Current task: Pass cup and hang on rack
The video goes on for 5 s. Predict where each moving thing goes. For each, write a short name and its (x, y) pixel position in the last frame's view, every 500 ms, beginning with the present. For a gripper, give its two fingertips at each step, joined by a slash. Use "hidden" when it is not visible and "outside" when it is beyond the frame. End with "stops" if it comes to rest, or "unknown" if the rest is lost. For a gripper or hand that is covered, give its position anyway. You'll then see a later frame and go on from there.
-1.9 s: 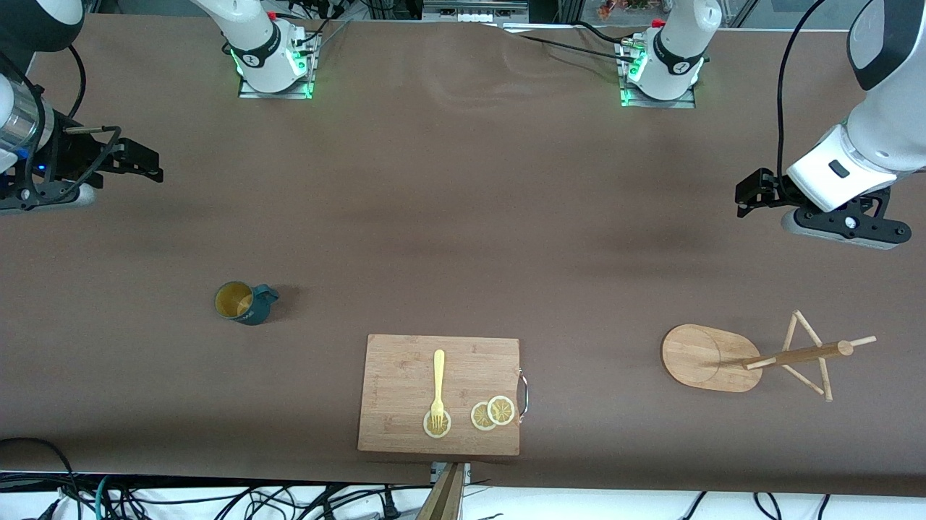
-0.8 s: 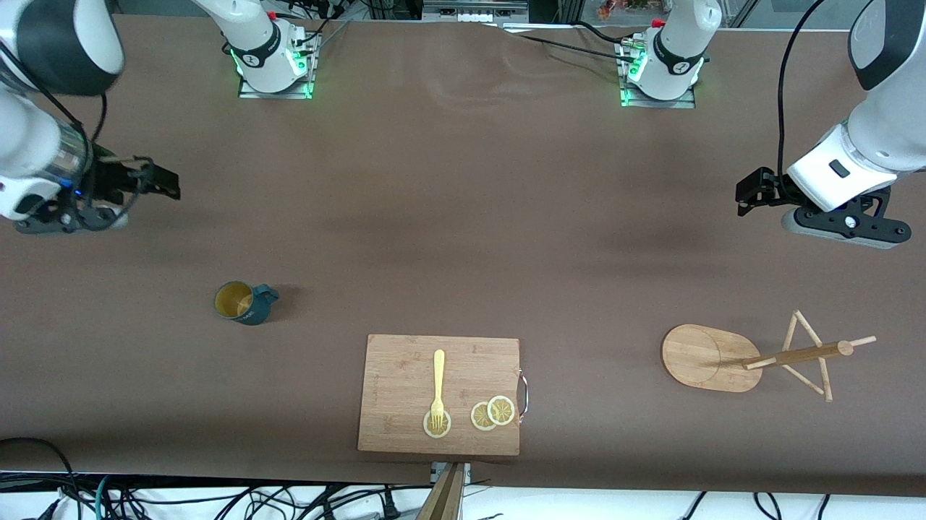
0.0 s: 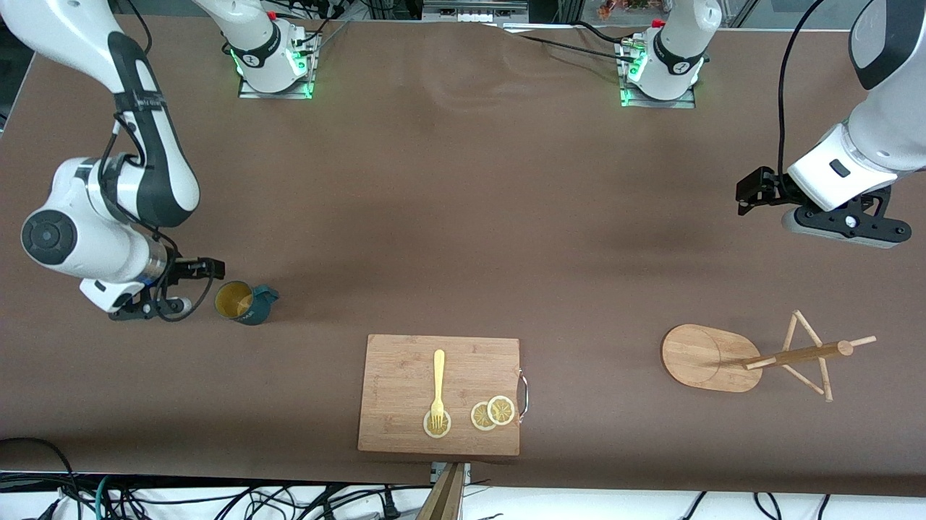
teal mug with yellow interior: (245, 302) (245, 302) (261, 298) (278, 293) (365, 280) (468, 268) (510, 257) stops
robot's left gripper: (742, 209)/(800, 220) (742, 209)/(800, 220) (742, 209)/(800, 220) (742, 209)/(800, 220) (742, 209)/(801, 220) (747, 210)/(806, 220) (746, 208)/(804, 218) (745, 208)/(803, 218) (721, 194)/(773, 208) (673, 180)/(707, 210) (626, 198)/(640, 240)
robot's right gripper: (176, 279)/(218, 274) (193, 299)/(229, 295) (216, 299)/(221, 298) (253, 291)/(255, 291) (344, 274)/(346, 275) (449, 261)/(451, 262) (499, 244)/(501, 245) (494, 238)/(512, 250) (461, 249)/(495, 271) (368, 255)/(408, 274) (229, 217)/(276, 229)

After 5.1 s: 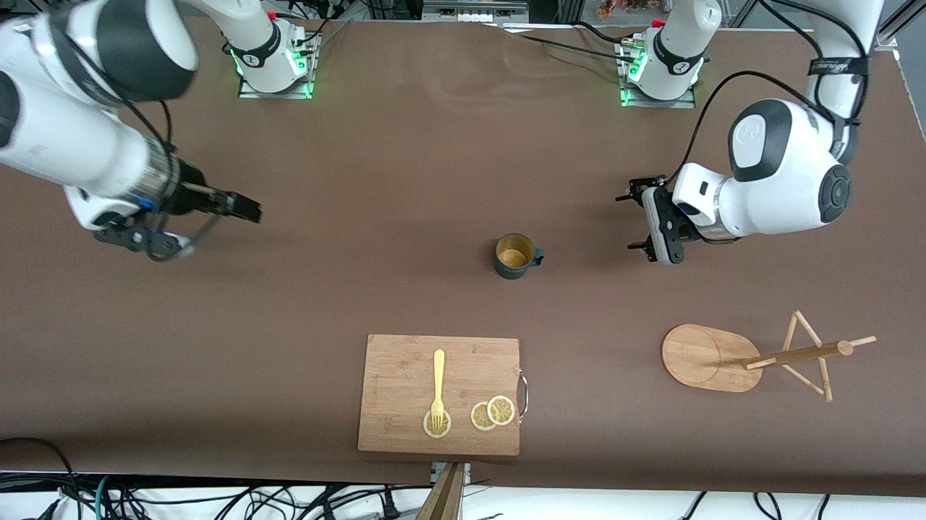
teal mug with yellow interior: (514, 256) (514, 256) (514, 256) (514, 256) (511, 253) (516, 254) (552, 260) (623, 267) (678, 258) (716, 255) (748, 263)
robot's left gripper: (619, 200)/(630, 244) (566, 210)/(570, 250) (547, 225)/(552, 262) (540, 232)/(546, 267) (525, 238)/(529, 264) (529, 250)/(531, 258) (563, 254)/(564, 263) (641, 260)/(643, 269) (697, 248)/(696, 257) (738, 243)/(734, 248) (770, 253)/(764, 258)
robot's right gripper: (209, 207)/(255, 217) (129, 182)/(178, 181) (96, 182)/(149, 180) (90, 180)/(145, 177) (92, 180)/(147, 178) (78, 176)/(135, 174) (81, 177)/(138, 174) stops

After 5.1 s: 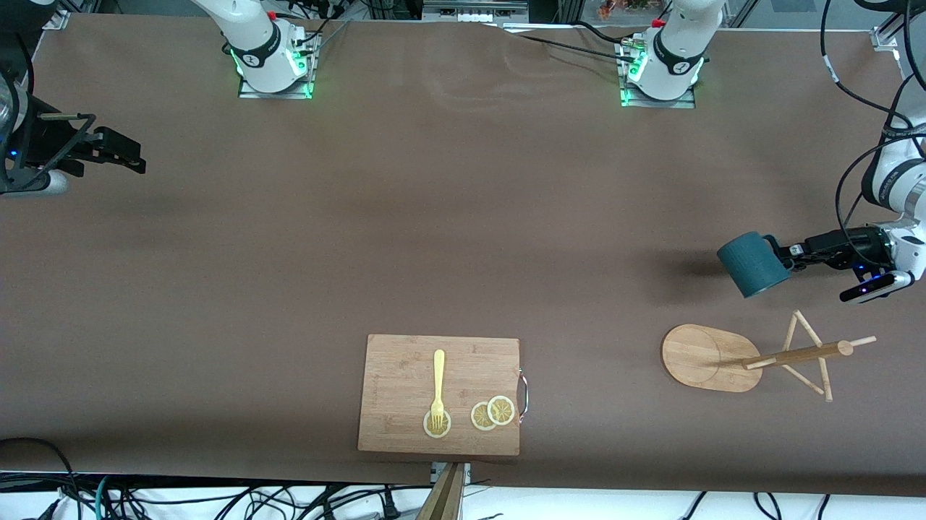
teal mug with yellow interior: (754, 264) (772, 278) (789, 290) (801, 295) (813, 299) (800, 313) (788, 322) stops
robot's left gripper: (775, 254)/(769, 258) (804, 266)/(795, 269) (809, 282)/(799, 286) (828, 285)/(816, 289) (830, 287)/(819, 290) (846, 287)/(817, 296) (858, 272)/(814, 289) (832, 252)/(818, 264) (771, 236)/(807, 242) (697, 221)/(754, 230) (702, 232)/(759, 240)

